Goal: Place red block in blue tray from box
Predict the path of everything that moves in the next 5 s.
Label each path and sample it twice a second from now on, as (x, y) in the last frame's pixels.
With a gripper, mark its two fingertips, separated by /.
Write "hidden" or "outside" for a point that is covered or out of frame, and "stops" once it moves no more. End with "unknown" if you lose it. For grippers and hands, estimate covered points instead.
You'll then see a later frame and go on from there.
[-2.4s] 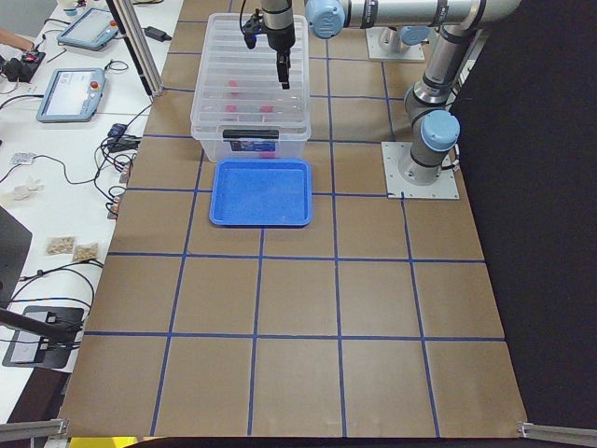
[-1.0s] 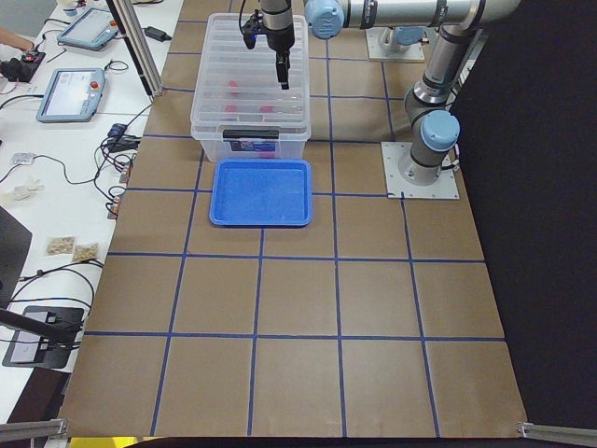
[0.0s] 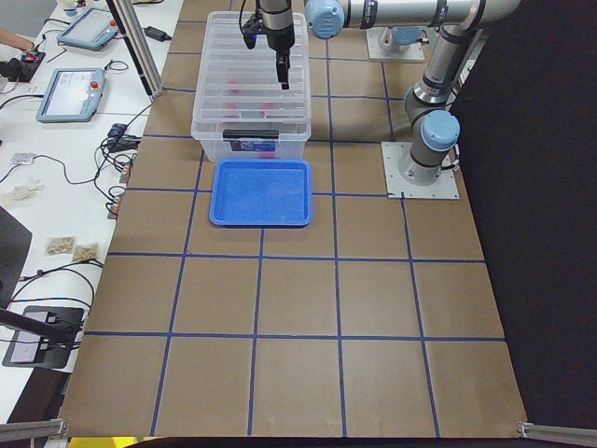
clear ribbed plastic lid: (253, 66) (254, 55) (255, 43) (256, 34) stops
robot's left gripper: (286, 90)/(287, 70) (286, 91)/(287, 71) (283, 92)/(285, 72) (275, 96)/(277, 76) (269, 112)/(271, 92) (270, 124)/(272, 108) (269, 132)/(271, 117) (270, 141)/(272, 126) (269, 147)/(271, 132) stops
robot's right gripper: (261, 19)/(260, 7) (259, 8)/outside outside outside outside outside outside outside outside stops

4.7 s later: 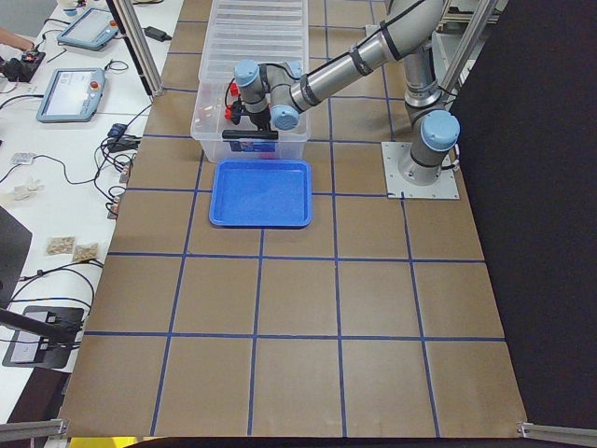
red block: hidden hidden hidden (254, 105) (253, 122) (252, 140) (256, 161) (261, 184) (263, 189) stops
clear ribbed plastic lid: (256, 32) (256, 32) (256, 32) (256, 32) (256, 32) (256, 32) (256, 32) (256, 32) (255, 37) (255, 43) (254, 52)
robot's left gripper: (269, 148)/(270, 135) (269, 145)/(270, 140) (264, 138)/(265, 133) (258, 115)/(259, 109) (254, 102)/(254, 95) (252, 139)/(252, 132) (255, 177)/(256, 170) (262, 192)/(263, 185) (266, 196)/(266, 188) (262, 202)/(264, 179) (253, 190)/(256, 167)
robot's right gripper: outside outside outside outside outside outside outside outside outside outside (266, 5)/outside

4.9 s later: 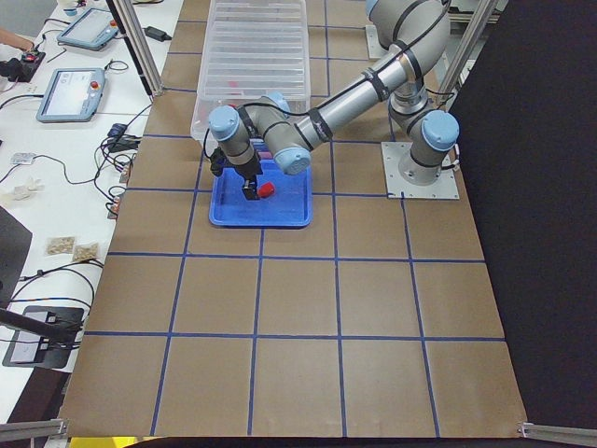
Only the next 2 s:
clear ribbed plastic lid: (255, 48) (254, 64) (253, 75) stops
robot's left gripper: (256, 197)/(259, 173) (251, 159)/(252, 136) (260, 109)/(259, 89) (271, 92)/(270, 72) (274, 91)/(273, 71)
robot's right gripper: (266, 2)/outside (265, 12)/(266, 2) (265, 17)/(266, 6) (262, 11)/outside outside

